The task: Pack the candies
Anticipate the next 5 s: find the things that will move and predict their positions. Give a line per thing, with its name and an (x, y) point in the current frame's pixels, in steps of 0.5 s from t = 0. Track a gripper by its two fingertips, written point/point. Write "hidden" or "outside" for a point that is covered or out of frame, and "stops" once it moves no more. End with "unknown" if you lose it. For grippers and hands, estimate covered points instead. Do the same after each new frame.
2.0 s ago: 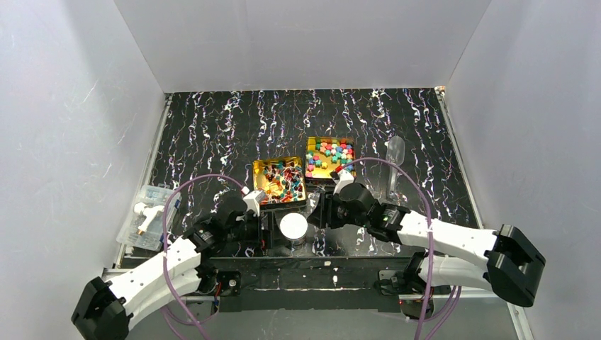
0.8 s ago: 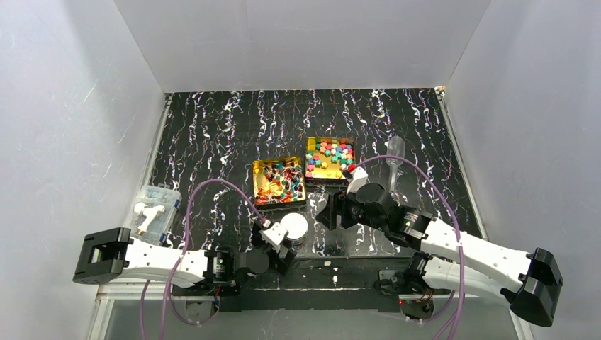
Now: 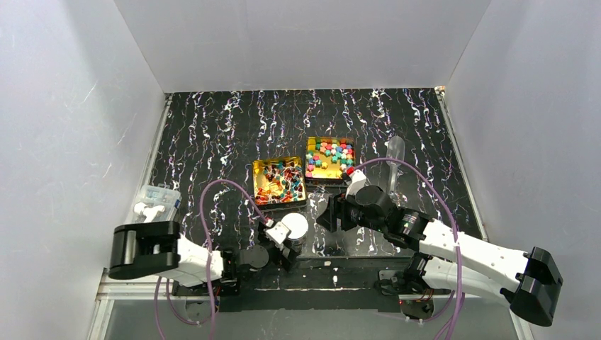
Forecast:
clear jar with white lid: (295, 228) (303, 229) (308, 230) stops
robot's left gripper: (286, 229)/(304, 247) (295, 227)/(311, 245) (308, 224)/(323, 242) stops
robot's right gripper: (317, 219)/(333, 213) (318, 220)/(333, 214) (321, 222)/(335, 216) (320, 222)/(330, 218) (316, 219)/(323, 216) (317, 220)/(320, 218) (321, 225)/(324, 224) (321, 250)/(325, 248) (318, 221)/(328, 217) (318, 208)/(325, 206) (311, 212)/(316, 209)

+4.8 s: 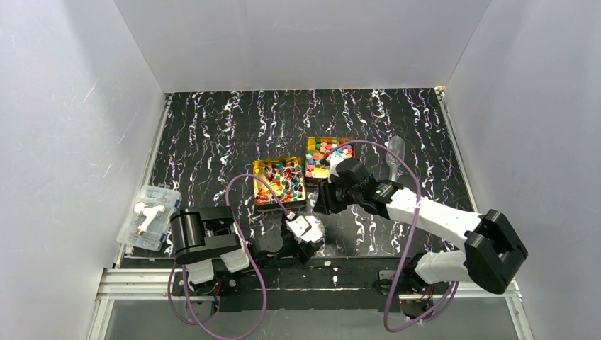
robot's right gripper: (314, 209)/(320, 206) (310, 213)/(315, 210) (310, 217)/(314, 215) (312, 219)/(315, 217) (319, 227)/(322, 226) (320, 255)/(323, 253) (319, 224)/(325, 221) (311, 213)/(318, 210) (307, 214)/(313, 211) (309, 219)/(313, 217) (315, 220)/(317, 219)

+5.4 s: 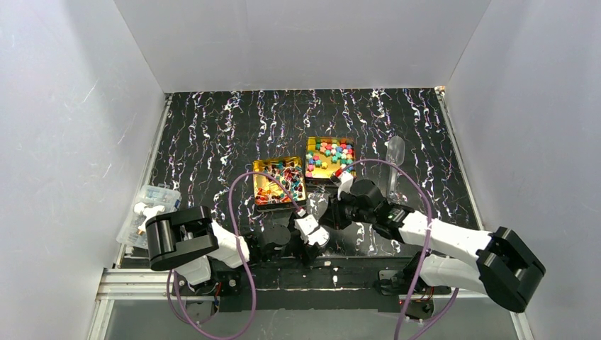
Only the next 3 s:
clear jar with white lid: (316, 238) (315, 227) (312, 222) stops
robot's left gripper: (314, 227)/(326, 247) (312, 220)/(326, 238) (306, 213)/(323, 232) (298, 219)/(315, 240) (278, 219)/(298, 237) (269, 200)/(295, 216) (238, 168)/(268, 175)
robot's right gripper: (319, 222)/(321, 220) (326, 239)/(329, 238) (331, 243)/(339, 239) (327, 235)/(339, 230) (318, 223)/(339, 214) (319, 195)/(343, 184) (351, 160)/(377, 158)

